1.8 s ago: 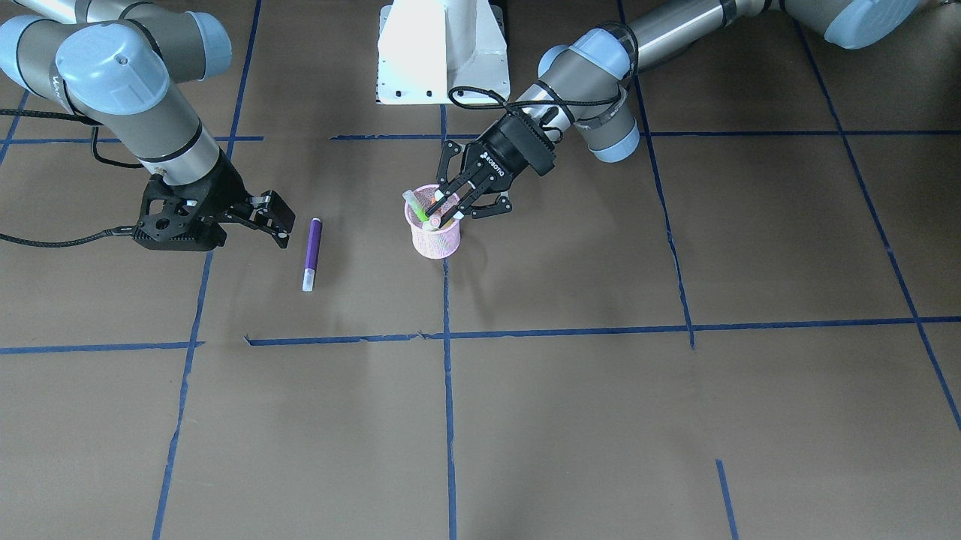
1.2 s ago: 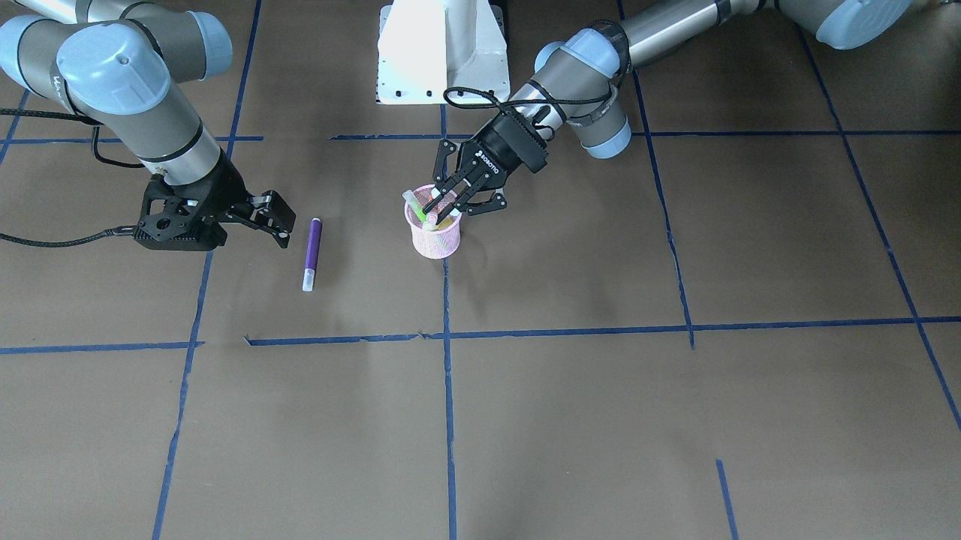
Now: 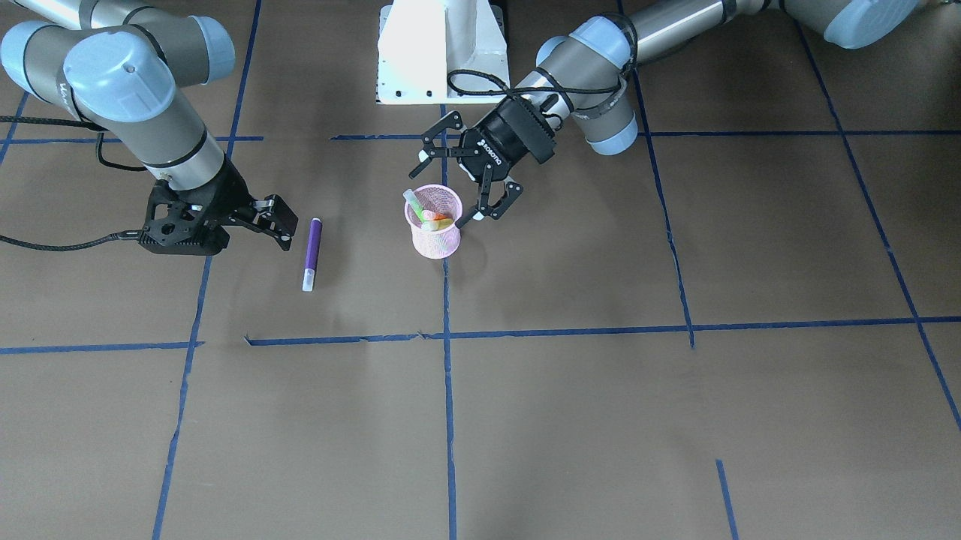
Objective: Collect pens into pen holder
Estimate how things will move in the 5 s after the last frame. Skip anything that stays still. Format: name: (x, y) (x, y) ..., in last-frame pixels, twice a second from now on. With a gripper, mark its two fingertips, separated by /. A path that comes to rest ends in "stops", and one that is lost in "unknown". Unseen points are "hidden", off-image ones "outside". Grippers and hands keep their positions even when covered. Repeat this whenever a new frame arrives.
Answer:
purple marker: (312, 253) (312, 253) (312, 253) (312, 253) (312, 253) (312, 253) (312, 253) (312, 253) (312, 253) (323, 248) (341, 239)
robot's left gripper: (467, 233)/(423, 187) (553, 244)/(502, 200) (652, 223)/(595, 187) (667, 213)/(609, 179) (671, 213)/(613, 179) (672, 215)/(614, 182) (673, 217)/(615, 185) (673, 218)/(615, 186) (673, 218)/(615, 186) (673, 218)/(616, 186) (696, 223)/(638, 199)
robot's right gripper: (291, 251)/(234, 248) (309, 257)/(254, 254) (327, 261)/(274, 260) (332, 271)/(279, 273) (332, 276)/(290, 278) (329, 275)/(292, 277) (326, 275)/(295, 276) (322, 276)/(299, 277) (319, 276)/(309, 277) (328, 267)/(317, 268) (357, 259)/(346, 263)

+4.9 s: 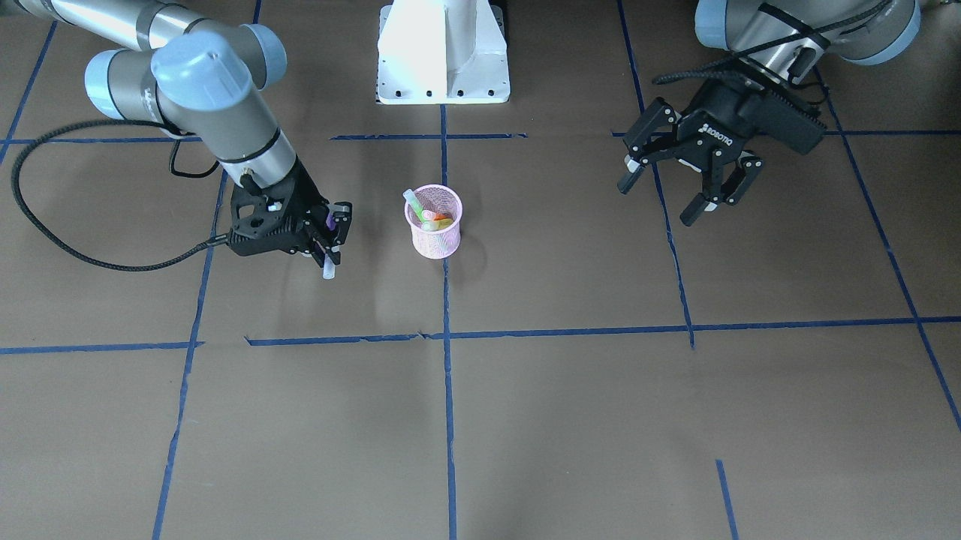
purple marker: (330, 245) (367, 228) (403, 211) (430, 200) (435, 200) (441, 201) (442, 206) (442, 213) (441, 220) (440, 228) (440, 228)
robot's left gripper: (686, 222)/(629, 194) (726, 219)/(665, 201) (769, 221)/(704, 207) (779, 223)/(714, 210) (789, 220)/(725, 209) (791, 220)/(727, 210) (792, 221)/(728, 211) (792, 221)/(728, 211) (791, 222)/(727, 212) (791, 221)/(727, 211) (834, 215)/(767, 203)
robot's right gripper: (345, 260)/(335, 263) (384, 256)/(373, 262) (420, 230)/(408, 237) (454, 194)/(444, 201) (464, 183)/(454, 189) (461, 190)/(451, 196) (456, 203)/(446, 209) (454, 208)/(445, 213) (458, 203)/(446, 209) (472, 184)/(429, 208) (453, 170)/(401, 205)

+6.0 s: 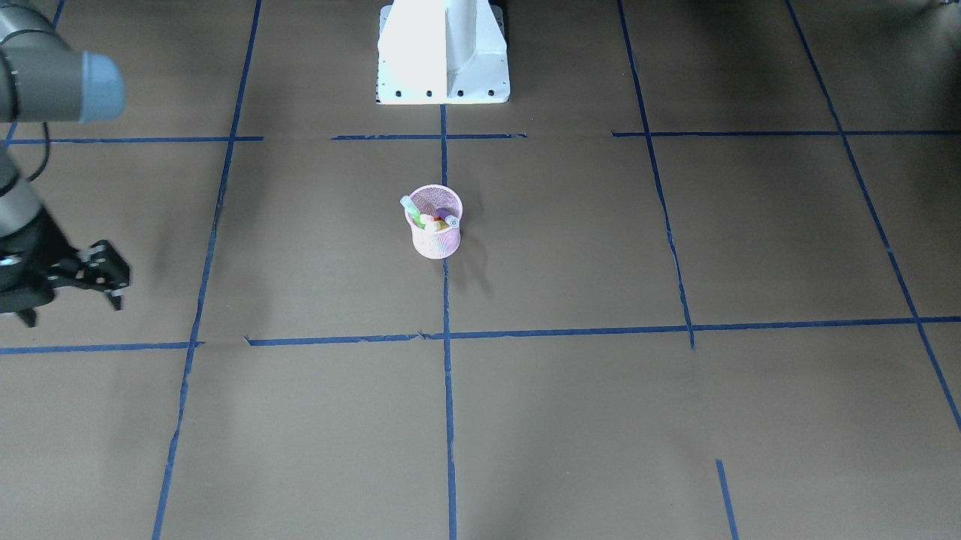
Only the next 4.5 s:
robot's right gripper: (117, 307)/(38, 322) outside outside outside outside outside outside outside outside outside

